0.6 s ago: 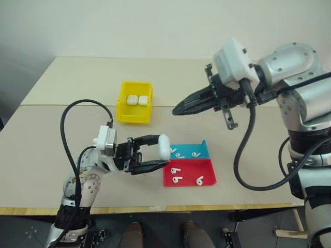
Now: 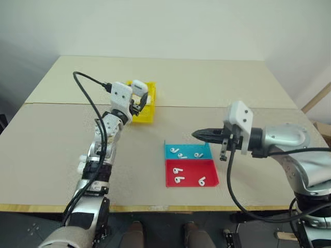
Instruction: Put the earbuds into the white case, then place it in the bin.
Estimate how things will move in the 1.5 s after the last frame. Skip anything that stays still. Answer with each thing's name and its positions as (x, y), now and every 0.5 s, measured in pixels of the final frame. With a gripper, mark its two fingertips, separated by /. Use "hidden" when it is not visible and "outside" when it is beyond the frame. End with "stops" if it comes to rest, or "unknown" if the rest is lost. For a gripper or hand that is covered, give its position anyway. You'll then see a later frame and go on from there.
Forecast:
white earbud case: (139, 88) (138, 97) (138, 106) (138, 110)
left gripper: (132, 85)/(147, 92) (134, 87)/(151, 95) (138, 86)/(156, 96) (139, 94)/(156, 107)
right gripper: (192, 134)/(192, 135) (195, 133)/(196, 135) (197, 133)/(198, 134) (201, 135)/(202, 137)

